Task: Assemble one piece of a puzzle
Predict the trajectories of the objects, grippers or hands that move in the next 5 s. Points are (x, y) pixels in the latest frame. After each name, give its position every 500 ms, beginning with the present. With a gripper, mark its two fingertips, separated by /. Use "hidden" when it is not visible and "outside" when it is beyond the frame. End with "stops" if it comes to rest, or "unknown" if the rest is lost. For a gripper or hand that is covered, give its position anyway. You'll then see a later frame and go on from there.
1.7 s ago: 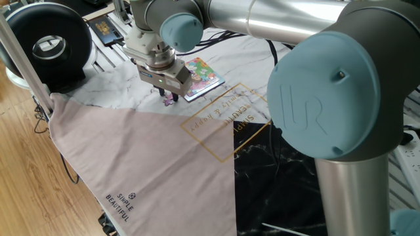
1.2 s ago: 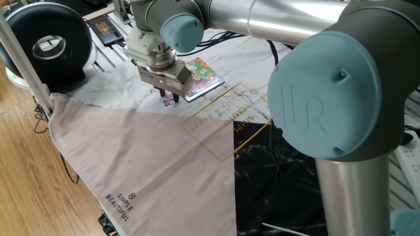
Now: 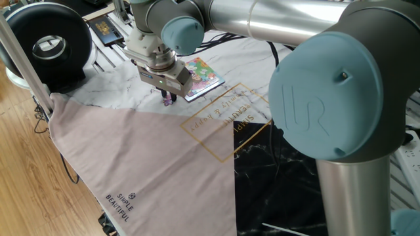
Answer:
purple puzzle piece: (169, 99) (169, 98) (170, 93) (175, 85) (185, 76) (189, 73) (189, 71) (188, 71) (188, 71) (189, 72) (192, 73)
gripper: (170, 98)/(164, 96) (169, 97)/(167, 95) (169, 92)/(167, 92) (178, 82)/(176, 81) (188, 73)/(187, 72) (192, 69)/(191, 68) (190, 67)/(189, 65) (188, 68)/(186, 67) (188, 70)/(187, 68) (187, 73)/(187, 71) (190, 71)/(191, 69)

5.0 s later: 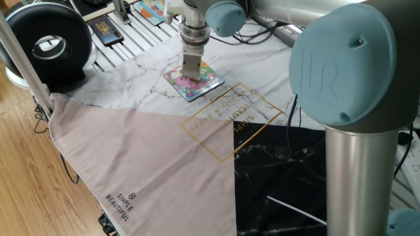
gripper: (190, 71)/(191, 69) (193, 76)/(194, 75) (192, 78)/(194, 76) (194, 77)/(195, 76) (194, 77)/(196, 76) (191, 77)/(192, 75) (188, 78)/(193, 75) (189, 78)/(194, 75) (189, 77)/(196, 74) (186, 76)/(192, 74) (181, 79)/(183, 78)

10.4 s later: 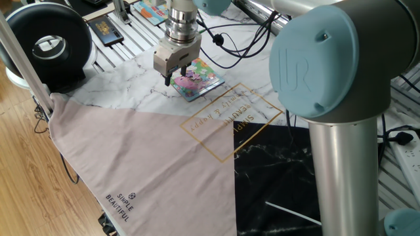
gripper: (168, 84)/(183, 76) (173, 83)/(188, 74) (180, 88)/(201, 70) (181, 89)/(202, 72) (180, 89)/(201, 72) (181, 88)/(198, 74) (180, 88)/(198, 75) (181, 89)/(198, 75) (181, 89)/(198, 76) (179, 90)/(197, 77) (176, 90)/(195, 78)

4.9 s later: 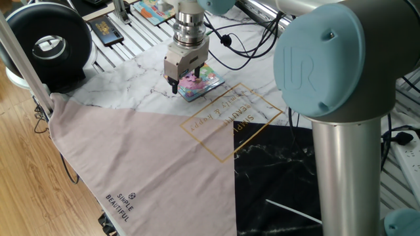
gripper: (177, 90)/(195, 78) (174, 91)/(193, 79) (173, 90)/(192, 78) (175, 89)/(193, 77) (165, 88)/(184, 77) (157, 87)/(177, 77) (157, 89)/(177, 79) stops

